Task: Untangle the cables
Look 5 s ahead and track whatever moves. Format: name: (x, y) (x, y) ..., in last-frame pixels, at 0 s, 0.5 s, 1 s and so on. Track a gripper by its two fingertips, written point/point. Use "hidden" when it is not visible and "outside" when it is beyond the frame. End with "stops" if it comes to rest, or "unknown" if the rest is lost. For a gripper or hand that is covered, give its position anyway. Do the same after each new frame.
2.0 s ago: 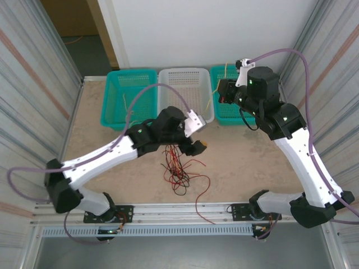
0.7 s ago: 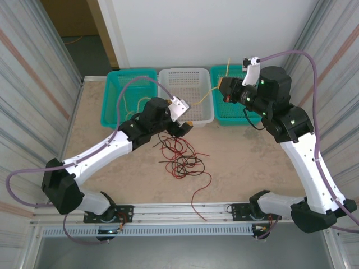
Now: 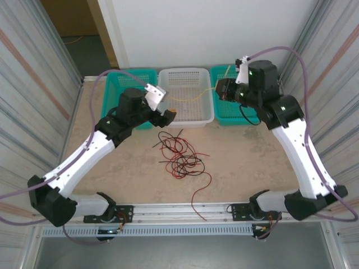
long yellow cable: (173, 100) (165, 115) (160, 123) (159, 123) (159, 122) (159, 119) (159, 119) (159, 118) (157, 116) (154, 115) (142, 110)
robot's left gripper: (158, 98)/(175, 111) (164, 106)/(178, 120) (170, 110)/(182, 125) (171, 113)/(184, 127) (172, 115)/(185, 128) (176, 114)/(186, 126) (182, 119)/(184, 122) (184, 122)/(184, 123) (183, 121)/(183, 121) (178, 116)/(179, 117) (152, 100)/(153, 100)
robot's right gripper: (217, 85)/(218, 85) (197, 90)/(198, 90) (192, 94)/(193, 94) (198, 92)/(199, 92) (196, 94)/(197, 95) (191, 96)/(192, 96) (190, 95)/(191, 96) (190, 95)/(191, 96) (191, 95)/(192, 96) (193, 92)/(203, 96) (201, 94)/(212, 98)

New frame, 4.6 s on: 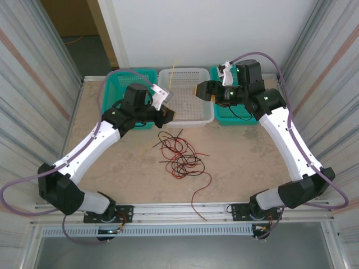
long yellow cable: (153, 115) (139, 109) (125, 102) (114, 98) (114, 98) (111, 99) (113, 99) (120, 102) (118, 99) (112, 92) (115, 77)
robot's left gripper: (175, 114)/(176, 114) (147, 98)/(147, 98) (132, 94)/(132, 94) (121, 94)/(122, 94) (120, 94)/(120, 94) (115, 97)/(115, 97) (115, 98)/(116, 97) (125, 94)/(126, 94) (125, 95)/(125, 95) (115, 100)/(116, 100) (120, 73)/(123, 72)
robot's right gripper: (195, 92)/(205, 96) (202, 95)/(213, 99) (204, 100)/(215, 105) (204, 104)/(216, 109) (202, 98)/(214, 103) (201, 97)/(213, 102) (202, 100)/(214, 105) (204, 104)/(216, 108) (201, 102)/(213, 106) stops

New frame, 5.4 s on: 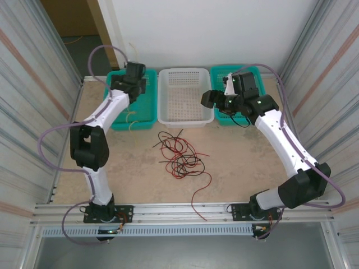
robot's left gripper: (117, 81)/(137, 83) (139, 91)/(159, 96) (153, 90)/(176, 95) (171, 98)/(190, 109) (195, 102)/(209, 115) (189, 104)/(206, 117) (145, 96)/(161, 97) (154, 137)/(167, 138) (154, 144)/(167, 145) (171, 153)/(181, 156) (171, 154)/(182, 157)
robot's right gripper: (203, 101)/(216, 105) (206, 104)/(220, 110) (209, 103)/(222, 110) (201, 113)/(216, 117) (216, 114)/(230, 121) (213, 110)/(227, 117) (197, 123)/(213, 125) (202, 154)/(217, 155) (191, 158)/(199, 160) (194, 158)/(205, 162) (192, 150)/(192, 150)

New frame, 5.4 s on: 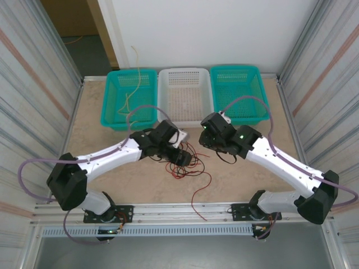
black cable: (185, 163) (183, 148) (181, 134) (178, 119) (177, 112) (176, 105) (177, 95) (182, 95) (185, 108) stops
black cable: (181, 163) (177, 159) (172, 155) (168, 151) (176, 155) (183, 159) (188, 161) (189, 161) (189, 161) (189, 161) (188, 155)
black cable: (179, 151) (179, 146) (179, 142) (179, 138) (181, 141) (183, 144) stops
red cable: (194, 180) (191, 169) (189, 158) (187, 147) (188, 150) (190, 153) stops
red cable: (176, 155) (173, 152) (171, 149) (168, 146) (169, 150) (171, 154) (172, 156) stops
red cable: (185, 155) (182, 151) (179, 146) (176, 142) (183, 145) (191, 148) (195, 150) stops
robot's left gripper: (180, 157)/(190, 162) (181, 164)/(189, 172) (188, 147)/(188, 147) (176, 118)/(176, 118) (177, 116)/(177, 116) (169, 98)/(169, 98) (171, 87)/(171, 87) (175, 83)/(177, 83) (171, 93)/(187, 93) (154, 126)/(169, 129) (160, 142)/(170, 143)
robot's right gripper: (204, 138)/(210, 141) (213, 140)/(228, 147) (210, 140)/(225, 146) (200, 130)/(216, 134) (172, 127)/(186, 124) (190, 149)/(199, 150) (207, 140)/(222, 143) (233, 103)/(240, 107) (204, 129)/(219, 131) (196, 157)/(211, 155) (199, 153)/(205, 152)

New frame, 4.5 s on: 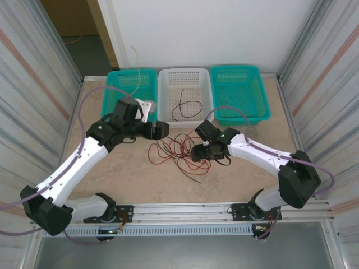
black cable: (189, 161) (188, 155) (185, 143) (186, 125) (189, 113) (190, 111) stops
robot's left gripper: (154, 127)/(169, 129) (160, 142)/(170, 143) (161, 152)/(171, 153) (166, 149)/(176, 150) (169, 151)/(178, 152) (165, 150)/(175, 151) (156, 143)/(166, 142) (154, 142)/(163, 140) (139, 145)/(148, 143) (131, 149)/(140, 145) (133, 149)/(139, 146)
robot's right gripper: (196, 157)/(211, 155) (199, 153)/(205, 152) (199, 148)/(200, 148) (200, 132)/(201, 132) (215, 97)/(215, 97) (202, 80)/(205, 80) (188, 121)/(203, 119) (189, 158)/(202, 153) (182, 159)/(191, 155) (185, 158)/(187, 158) (187, 157)/(187, 157)

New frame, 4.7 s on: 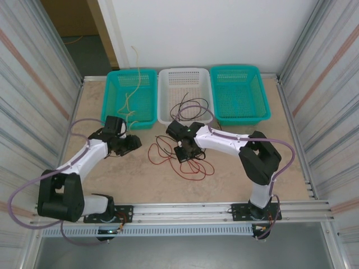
black cable: (187, 147) (188, 150) (189, 152) (197, 147) (205, 141) stops
red cable: (191, 159) (188, 149) (189, 134) (215, 100) (239, 76) (240, 81) (233, 100) stops
robot's left gripper: (132, 149)/(140, 145) (136, 148)/(140, 145) (140, 142)/(141, 142) (137, 107)/(137, 107) (156, 122)/(157, 122) (169, 134)/(177, 136) (166, 143)/(175, 145) (163, 148)/(171, 150) (161, 148)/(170, 149) (162, 147)/(171, 148) (164, 150)/(175, 151)
robot's right gripper: (185, 158)/(185, 158) (185, 153)/(185, 153) (188, 139)/(188, 139) (216, 106)/(216, 106) (248, 65)/(248, 65) (239, 76)/(248, 80) (214, 127)/(228, 128) (211, 150)/(220, 152) (198, 160)/(207, 160) (198, 170)/(204, 170) (196, 165)/(197, 165)

